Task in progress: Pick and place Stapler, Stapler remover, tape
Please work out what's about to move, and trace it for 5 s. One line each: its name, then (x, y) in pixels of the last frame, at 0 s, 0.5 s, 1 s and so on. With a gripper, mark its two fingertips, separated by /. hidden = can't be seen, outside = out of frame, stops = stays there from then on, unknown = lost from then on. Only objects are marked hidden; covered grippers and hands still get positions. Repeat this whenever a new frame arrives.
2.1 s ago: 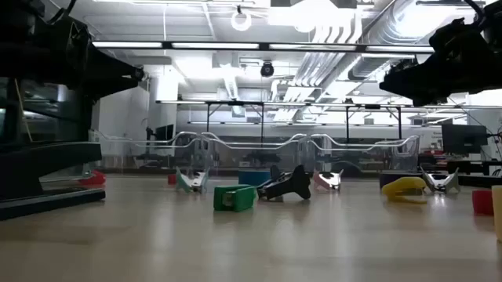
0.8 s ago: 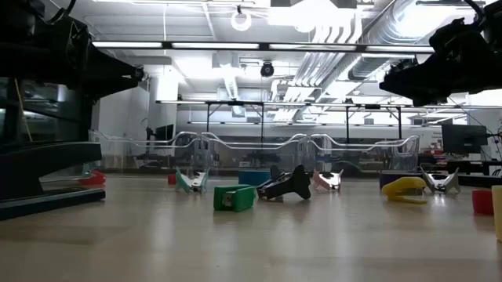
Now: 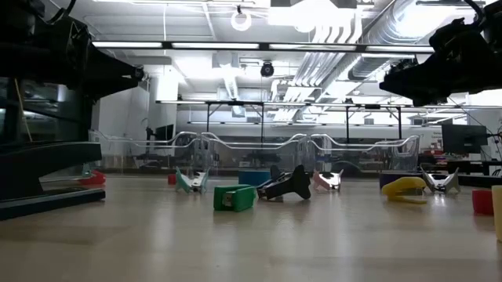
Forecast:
robot's right gripper: (384, 82)/(380, 87) (384, 82)/(380, 87) (384, 82)/(380, 87) (384, 82)/(380, 87) (382, 89)/(382, 99) (368, 109)/(375, 119) (372, 143)/(384, 151) (378, 162)/(393, 169) (379, 175)/(394, 180) (374, 184)/(385, 188) (376, 188)/(385, 190)

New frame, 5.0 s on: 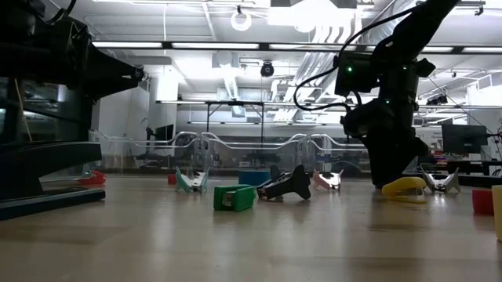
purple tape roll: (401, 181) (401, 181) (355, 152) (304, 114) (257, 128) (241, 150) (235, 164) (227, 172) stops
robot's right gripper: (376, 188)/(385, 190) (381, 190)/(383, 190) (342, 155)/(344, 156) (292, 116)/(294, 117) (248, 130)/(250, 131) (233, 152)/(236, 153) (229, 153)/(237, 157) (226, 151)/(235, 155) (229, 137)/(239, 141) (232, 131)/(241, 135) (236, 127)/(242, 130)

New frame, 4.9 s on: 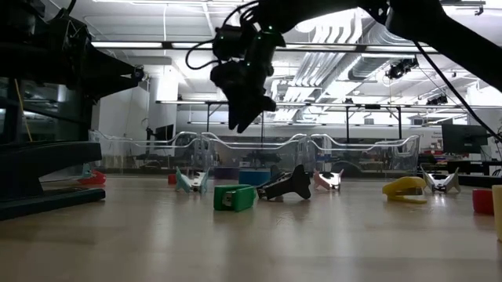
blue tape roll: (255, 179) (255, 179) (255, 179) (255, 179) (255, 179) (256, 179) (257, 170) (259, 156) (261, 141) (259, 146) (255, 156)
robot's right gripper: (234, 128)/(241, 131) (250, 130)/(249, 133) (262, 151)/(256, 152) (260, 169)/(254, 167) (259, 179)/(255, 177) (260, 182)/(257, 181) (260, 173)/(260, 173) (252, 117)/(252, 118) (253, 125)/(255, 126) (249, 146)/(252, 147) (246, 151)/(250, 153)

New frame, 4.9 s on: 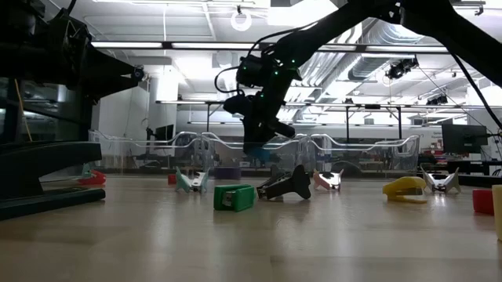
blue tape roll: (256, 153) (251, 167) stops
robot's right gripper: (246, 151)/(250, 153) (245, 151)/(253, 154) (250, 131)/(259, 135) (284, 95)/(292, 99) (369, 99)/(376, 105) (460, 118)/(471, 129) outside outside outside outside outside

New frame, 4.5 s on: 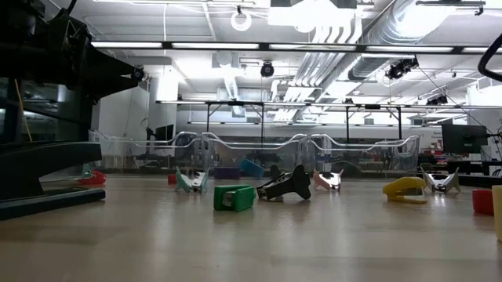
pink tape roll: hidden hidden hidden (443, 128) (348, 123) (271, 126) (273, 155) (268, 163) stops
robot's right gripper: outside outside outside (412, 118)/(413, 121) (303, 98)/(304, 99) (258, 125)/(259, 126) (265, 152)/(268, 153) (262, 151)/(271, 155) (267, 128)/(275, 132) (308, 108)/(315, 112) (410, 110)/(417, 120)

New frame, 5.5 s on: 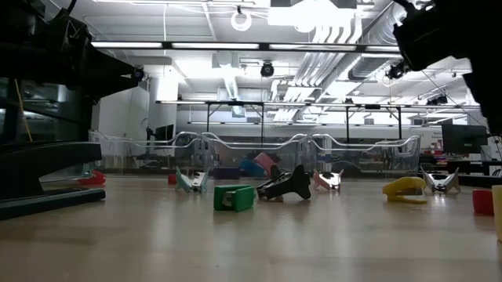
yellow tape roll: (500, 213) (500, 213) (500, 213) (500, 213) (500, 208) hidden (421, 104) (333, 78) (286, 93) (279, 119) (279, 139)
robot's right gripper: (499, 116)/outside outside outside outside outside outside (455, 134)/(457, 137) (327, 83)/(328, 85) (286, 96)/(286, 96) (285, 114)/(286, 114) (277, 140)/(277, 139)

